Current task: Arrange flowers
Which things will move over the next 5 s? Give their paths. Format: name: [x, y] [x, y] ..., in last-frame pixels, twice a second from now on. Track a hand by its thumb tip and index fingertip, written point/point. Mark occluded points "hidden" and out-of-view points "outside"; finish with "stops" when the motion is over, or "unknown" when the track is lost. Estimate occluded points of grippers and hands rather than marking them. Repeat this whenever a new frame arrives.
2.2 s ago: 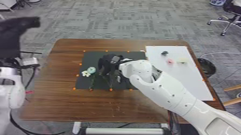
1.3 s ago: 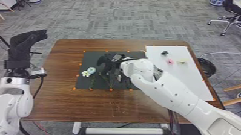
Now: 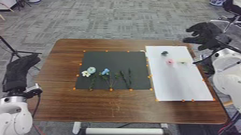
pink flower: [170, 62] hidden [170, 62] [170, 62] hidden hidden hidden hidden [120, 65] [116, 71] [114, 73]
left hand: [40, 59]/[38, 54] [42, 60]/[40, 55] [45, 59]/[43, 54] [46, 59]/[45, 54] [47, 58]/[45, 54] [47, 58]/[46, 54] [46, 57]/[45, 52] [45, 57]/[43, 51] [49, 57]/[48, 51] [53, 56]/[52, 50] [54, 56]/[53, 50]
right hand: [183, 40]/[186, 30] [166, 58]/[168, 52] [162, 55]/[166, 49] [165, 58]/[168, 52] [164, 62]/[166, 57] [163, 64]/[163, 60] [160, 61]/[159, 58] [140, 54]/[138, 51] [117, 64]/[115, 61] [114, 71]/[111, 67] [117, 71]/[115, 67]

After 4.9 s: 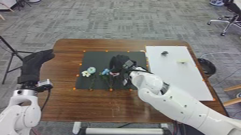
large cream flower: [183, 61] [183, 61] [183, 61] [183, 61] hidden [146, 50] [127, 66] [126, 69] [125, 67] [123, 67] [122, 68]
right hand: [112, 72]/[110, 68] [138, 67]/[137, 61] [163, 62]/[165, 53] [178, 61]/[180, 52] [172, 63]/[172, 58] [146, 52]/[145, 48] [127, 67]/[125, 62] [127, 68]/[126, 64] [129, 59]/[129, 55] [140, 56]/[139, 49] [152, 54]/[152, 45]

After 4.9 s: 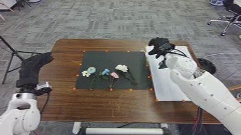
dark blue flower: hidden [165, 53] hidden hidden hidden hidden [137, 78] [133, 79] [134, 77] stops
right hand: [149, 54]/[149, 45] [162, 55]/[163, 49] [163, 58]/[164, 54] [155, 55]/[156, 52] [147, 59]/[147, 55] [144, 72]/[144, 68] [136, 79]/[137, 74] [132, 80]/[132, 76] [134, 76]/[134, 71] [134, 72]/[135, 67] [143, 53]/[145, 44]

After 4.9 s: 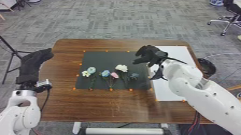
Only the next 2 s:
left hand: [53, 55]/[51, 49] [52, 53]/[49, 48] [51, 53]/[49, 47] [52, 56]/[50, 51] [58, 65]/[55, 61]
right hand: [134, 63]/[136, 55] [181, 14]/[183, 1] [186, 53]/[190, 46] [182, 55]/[185, 49] [177, 58]/[180, 52]

